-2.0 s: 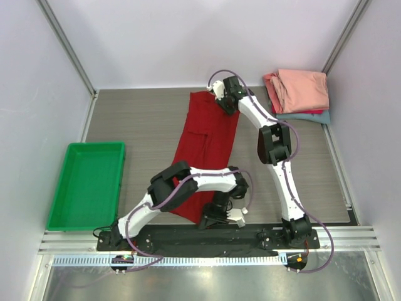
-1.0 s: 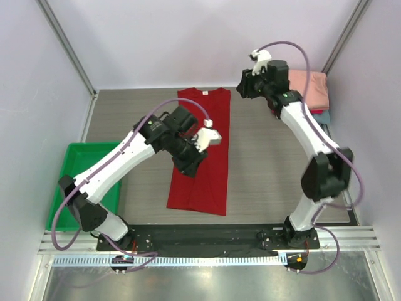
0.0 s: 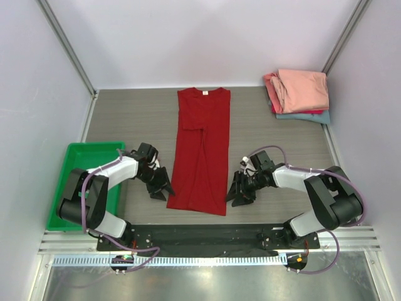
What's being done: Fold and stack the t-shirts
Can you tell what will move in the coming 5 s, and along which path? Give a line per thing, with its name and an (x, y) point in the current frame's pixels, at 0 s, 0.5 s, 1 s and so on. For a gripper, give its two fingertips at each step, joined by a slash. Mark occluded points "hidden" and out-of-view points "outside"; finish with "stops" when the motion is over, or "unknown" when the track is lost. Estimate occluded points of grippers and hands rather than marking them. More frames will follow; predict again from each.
dark red t-shirt: (201, 152) (201, 152) (201, 152) (202, 140) (202, 131) (203, 128) stops
robot's left gripper: (167, 199)/(174, 195) (168, 200)/(174, 197) (171, 201)/(172, 200) (175, 180)/(176, 180) (178, 150)/(178, 149) (179, 137)/(179, 137) (171, 135)/(180, 133) (167, 162)/(179, 156) (173, 164)/(182, 157) (176, 164)/(183, 157) (178, 163)/(183, 158)
robot's right gripper: (225, 201)/(232, 205) (221, 204)/(229, 207) (224, 211)/(225, 211) (229, 188)/(229, 188) (230, 151)/(230, 151) (228, 140)/(228, 140) (227, 130)/(234, 132) (231, 159)/(237, 165) (228, 162)/(233, 168) (226, 162)/(230, 168) (226, 163)/(228, 167)

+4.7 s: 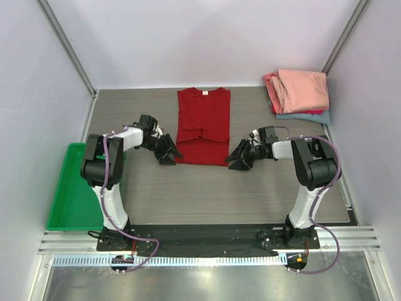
dark red t-shirt: (203, 127) (203, 127) (203, 124) (205, 121) (206, 123) (208, 110) (208, 110) (208, 110) (209, 111) (210, 129) (209, 136)
robot's left gripper: (176, 164)/(182, 158) (180, 161)/(182, 159) (180, 157)/(180, 157) (180, 134)/(180, 134) (181, 155)/(181, 155) (180, 93)/(191, 90) (175, 107)/(187, 105) (180, 108)/(188, 107) (189, 123)/(192, 123) (191, 144)/(191, 143) (183, 131)/(189, 129)
robot's right gripper: (225, 162)/(229, 168) (226, 163)/(228, 165) (228, 159)/(228, 159) (235, 133)/(235, 133) (236, 153)/(236, 153) (234, 84)/(237, 86) (234, 104)/(239, 108) (234, 110)/(238, 114) (228, 124)/(231, 126) (231, 144)/(231, 144) (235, 132)/(239, 134)

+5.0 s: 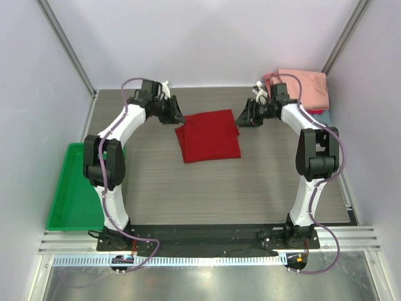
dark red t-shirt: (209, 136) (209, 136) (209, 136) (209, 136) (208, 135) (205, 134) (204, 130) (203, 133) (202, 141) (200, 146) (201, 148)
robot's left gripper: (180, 123)/(186, 121) (177, 123)/(184, 122) (176, 118)/(183, 117) (178, 117)/(186, 115) (185, 120)/(188, 119) (186, 113)/(186, 113) (186, 105)/(186, 105) (180, 114)/(180, 114) (172, 133)/(172, 133) (170, 160)/(170, 160) (173, 152)/(173, 152)
robot's right gripper: (235, 125)/(239, 126) (234, 117)/(240, 118) (232, 112)/(238, 112) (229, 111)/(234, 112) (227, 111)/(231, 112) (225, 113)/(226, 114) (224, 108)/(225, 109) (228, 107)/(228, 107) (229, 144)/(229, 144) (231, 161)/(231, 161) (230, 156)/(230, 155)

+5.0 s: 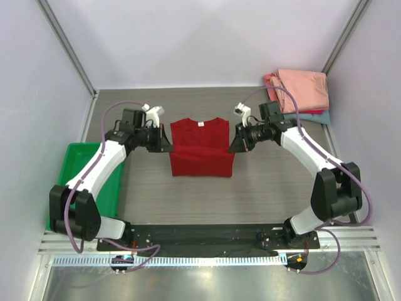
dark red t-shirt: (201, 148) (202, 144) (201, 141) (199, 138) (197, 136) (198, 136) (198, 136) (207, 131) (231, 119) (255, 106) (272, 94)
robot's left gripper: (173, 149)/(173, 149) (176, 124)/(177, 124) (175, 118)/(176, 118) (172, 113)/(176, 113) (180, 110)/(180, 110) (185, 146)/(185, 146) (186, 147)/(187, 147) (187, 147)/(187, 147) (187, 132)/(187, 132) (188, 130)/(189, 130) (191, 132)/(192, 132)
robot's right gripper: (229, 151)/(229, 150) (228, 127)/(228, 127) (224, 120)/(224, 120) (221, 115)/(226, 113) (230, 123)/(237, 124) (224, 132)/(230, 138) (215, 132)/(220, 139) (214, 137)/(214, 137) (241, 111)/(242, 111) (270, 93)/(271, 92) (286, 80)/(287, 79)

